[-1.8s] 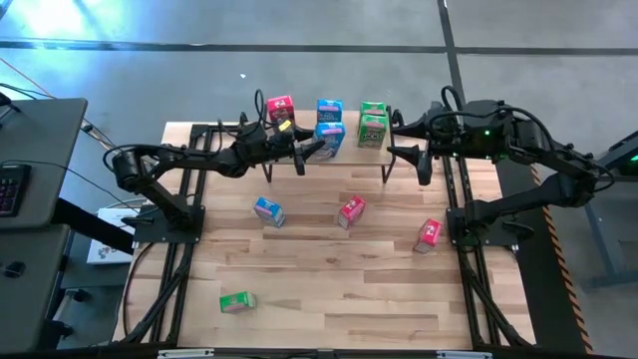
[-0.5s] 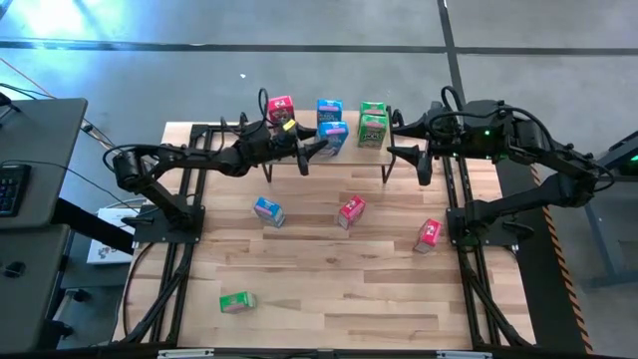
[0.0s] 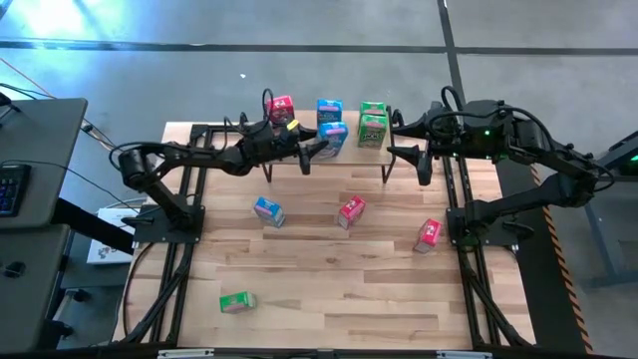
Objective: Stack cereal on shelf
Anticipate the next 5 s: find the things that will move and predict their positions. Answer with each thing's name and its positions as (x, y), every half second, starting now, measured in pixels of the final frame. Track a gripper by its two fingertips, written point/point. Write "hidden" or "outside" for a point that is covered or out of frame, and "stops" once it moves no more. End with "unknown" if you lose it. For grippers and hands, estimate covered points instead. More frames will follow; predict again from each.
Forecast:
robot's left gripper: (325, 134)/(329, 143) (327, 136)/(331, 145) (324, 133)/(329, 144) (318, 128)/(323, 140) (310, 121)/(316, 135) (333, 143)/(338, 157) (339, 154)/(344, 167) (337, 150)/(343, 162) (334, 145)/(340, 156) (335, 146)/(341, 158) (328, 146)/(333, 159)

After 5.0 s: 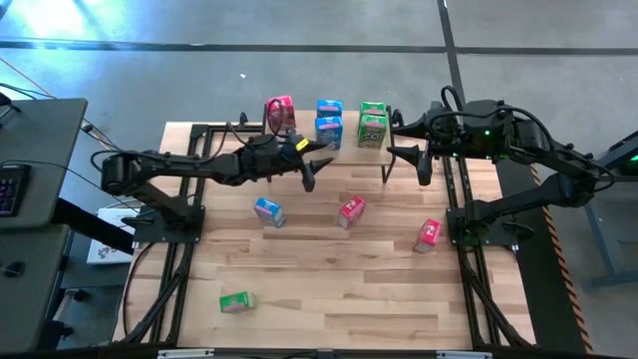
robot's left gripper: (328, 146)/(333, 159) (312, 143)/(319, 156) (303, 141)/(310, 152) (294, 136)/(301, 147) (286, 135)/(292, 147) (286, 144)/(292, 156) (283, 151)/(290, 162) stops
robot's right gripper: (388, 148)/(392, 132) (388, 148)/(392, 132) (387, 147)/(391, 131) (386, 159)/(387, 142) (366, 176)/(367, 158) (359, 193)/(359, 175) (355, 209)/(350, 192) (355, 213)/(348, 197) (356, 212)/(350, 198) stops

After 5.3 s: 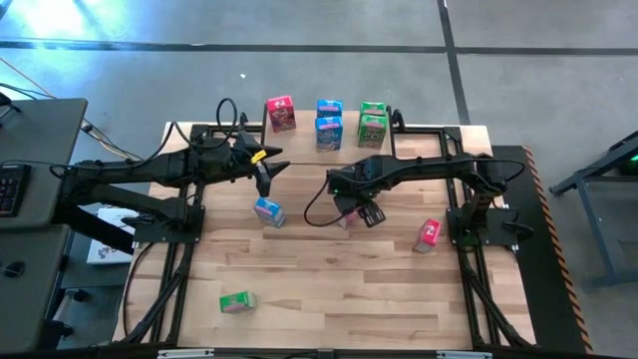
pink cereal box: (351, 211) (350, 212) (350, 213) (348, 215) (346, 217) (339, 215) (324, 204) (317, 200) stops
robot's left gripper: (283, 151)/(290, 163) (283, 151)/(290, 163) (283, 150)/(289, 163) (277, 137)/(286, 148) (281, 138)/(288, 149) (286, 146)/(291, 160) (289, 158)/(292, 173) (295, 178)/(295, 193) (304, 188)/(304, 203) (307, 188)/(308, 203) (306, 185)/(309, 199)
robot's right gripper: (360, 209)/(353, 195) (359, 212)/(352, 198) (358, 210)/(355, 201) (359, 212)/(356, 203) (358, 213)/(356, 204) (352, 215)/(351, 205) (337, 204)/(338, 194) (329, 201)/(332, 191) stops

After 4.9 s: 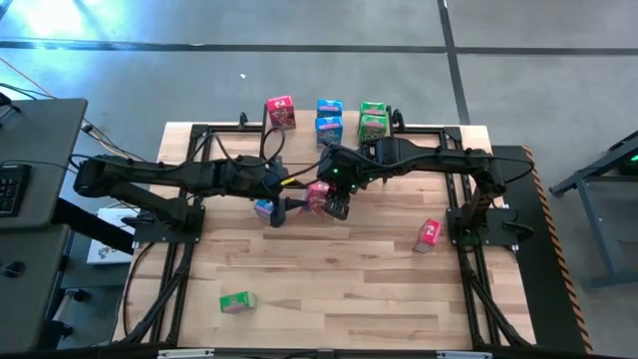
robot's left gripper: (307, 188)/(308, 203) (308, 182)/(311, 196) (307, 181)/(309, 197) (307, 180)/(310, 197) (308, 179)/(312, 195) (308, 181)/(311, 194) (309, 184)/(311, 195) (310, 185)/(311, 195) (311, 184)/(312, 194) (314, 180)/(315, 190) (314, 172)/(316, 183)
robot's right gripper: (326, 198)/(329, 189) (326, 198)/(328, 189) (326, 199)/(328, 189) (320, 197)/(322, 188) (318, 197)/(320, 187) (318, 197)/(320, 187) (318, 197)/(320, 187) (318, 200)/(321, 186) (319, 188)/(322, 172) (343, 172)/(345, 154) (372, 161)/(375, 143)

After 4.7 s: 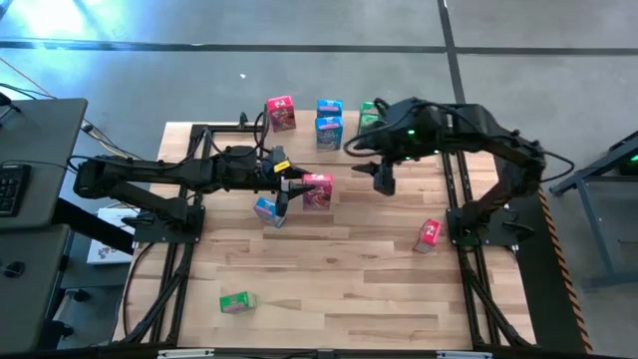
pink cereal box: (317, 191) (317, 188) (318, 185) (316, 177) (312, 170) (299, 159) (284, 146) (282, 141) (281, 136) (285, 133) (287, 131)
robot's left gripper: (314, 176)/(315, 186) (314, 171)/(315, 181) (314, 169)/(315, 180) (311, 161)/(313, 172) (307, 154)/(309, 164) (300, 149)/(303, 159) (274, 129)/(278, 139) (271, 123)/(275, 133) (276, 123)/(279, 133) (283, 123)/(285, 133) (284, 117)/(286, 126)
robot's right gripper: (353, 168)/(355, 150) (385, 161)/(387, 144) (404, 172)/(406, 156) (413, 183)/(414, 169) (418, 187)/(418, 174) (407, 198)/(407, 186) stops

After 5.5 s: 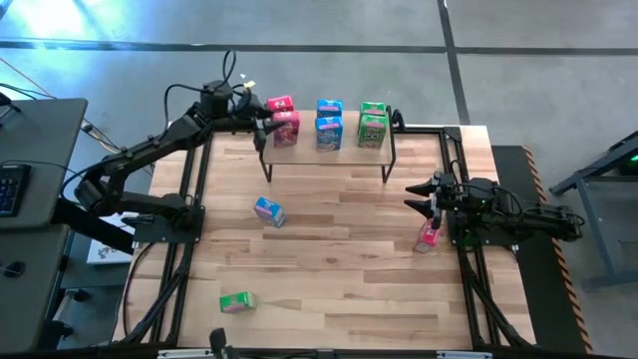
robot's left gripper: (281, 114)/(284, 123) (282, 116)/(285, 124) (279, 115)/(283, 125) (275, 112)/(278, 123) (275, 101)/(280, 113) (288, 100)/(293, 111) (296, 106)/(301, 117) (299, 110)/(304, 122) (304, 115)/(308, 127) stops

